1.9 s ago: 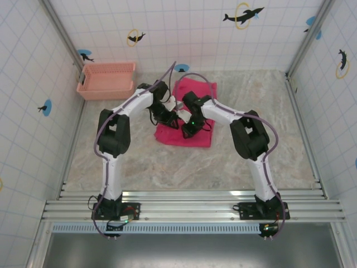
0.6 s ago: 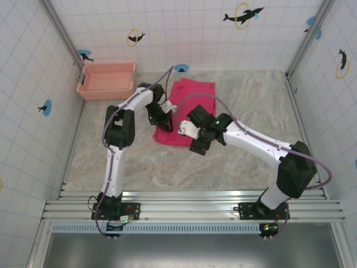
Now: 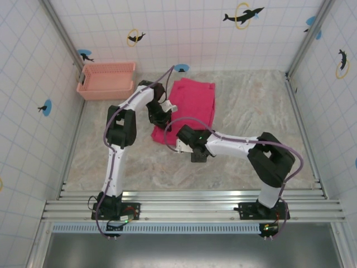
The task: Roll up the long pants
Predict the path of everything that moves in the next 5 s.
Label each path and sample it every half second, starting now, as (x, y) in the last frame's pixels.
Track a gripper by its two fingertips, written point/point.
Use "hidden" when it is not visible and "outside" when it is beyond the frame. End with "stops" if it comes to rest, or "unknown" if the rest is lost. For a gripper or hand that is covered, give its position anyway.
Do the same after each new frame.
pink long pants: (187, 113) (182, 112) (181, 116) (181, 120) (181, 123) (182, 121) (184, 120) (185, 119) (185, 118) (184, 118) (179, 128)
robot's left gripper: (167, 131)/(170, 131) (163, 130)/(166, 131) (150, 123)/(160, 125) (143, 119)/(154, 123) (145, 119)/(156, 123) (164, 122)/(169, 124) (169, 129)/(173, 130) (169, 129)/(174, 130) (169, 129)/(174, 131) (168, 128)/(176, 130) (157, 117)/(171, 120)
robot's right gripper: (199, 155)/(199, 136) (190, 142)/(191, 135) (182, 149)/(183, 146) (186, 140)/(187, 139) (189, 140)/(191, 141) (188, 139)/(189, 140) (191, 135)/(196, 136) (190, 156)/(195, 143) (191, 154)/(194, 137) (191, 142)/(191, 138) (182, 150)/(184, 147)

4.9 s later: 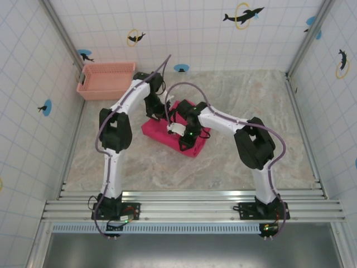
pink long pants: (178, 128) (186, 128) (188, 128) (189, 126) (190, 123) (184, 124) (178, 125) (172, 125) (173, 120) (176, 117) (179, 114)
robot's left gripper: (160, 122)/(174, 124) (154, 108)/(170, 111) (172, 119)/(182, 121) (177, 122)/(186, 122) (177, 123)/(187, 122) (175, 122)/(184, 121) (171, 121)/(183, 119) (162, 116)/(176, 114) (153, 111)/(169, 112) (151, 118)/(167, 119) (163, 114)/(178, 112)
robot's right gripper: (182, 150)/(183, 147) (189, 144)/(191, 144) (191, 144)/(193, 145) (197, 137)/(204, 139) (196, 159)/(202, 147) (196, 153)/(200, 140) (194, 146)/(197, 141) (179, 142)/(181, 142) (175, 133)/(176, 133) (181, 129)/(182, 130) (184, 127)/(185, 128)

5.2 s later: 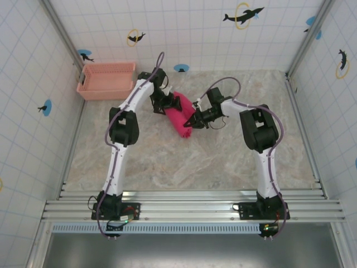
pink long pants: (180, 113) (183, 114) (183, 118) (181, 119) (178, 123) (179, 117) (182, 108) (182, 107) (181, 107) (183, 106) (185, 101)
robot's left gripper: (167, 114)/(182, 111) (174, 114)/(177, 113) (171, 117)/(175, 116) (170, 119)/(173, 119) (168, 121)/(172, 120) (155, 120)/(171, 117) (153, 127)/(169, 123) (169, 114)/(181, 106) (173, 111)/(184, 103) (180, 109)/(185, 102) (184, 105)/(185, 102)
robot's right gripper: (184, 126)/(185, 127) (188, 121)/(191, 122) (179, 131)/(189, 121) (176, 138)/(184, 121) (179, 137)/(181, 133) (178, 136)/(180, 135) (184, 122)/(186, 124) (182, 123)/(184, 124) (181, 123)/(183, 125) stops

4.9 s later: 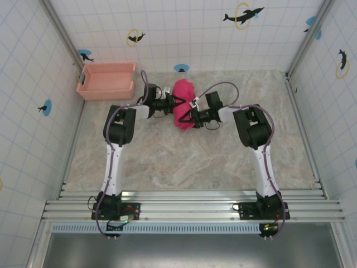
pink long pants: (185, 104) (186, 88) (152, 55) (114, 58) (109, 75) (107, 80) stops
robot's left gripper: (184, 106)/(185, 102) (184, 89)/(186, 85) (152, 57)/(153, 53) (107, 56)/(107, 51) (112, 76)/(113, 71) (105, 83)/(104, 77) (105, 88)/(102, 71) (100, 88)/(101, 70) (114, 125)/(130, 121) (127, 118)/(144, 123) (126, 121)/(143, 127)
robot's right gripper: (179, 121)/(182, 125) (216, 125)/(221, 134) (215, 128)/(220, 136) (209, 130)/(214, 138) (207, 130)/(213, 137) (201, 128)/(209, 135) (197, 126)/(207, 134) (198, 120)/(209, 127) (228, 115)/(243, 119) (242, 122)/(261, 123) (241, 123)/(260, 122)

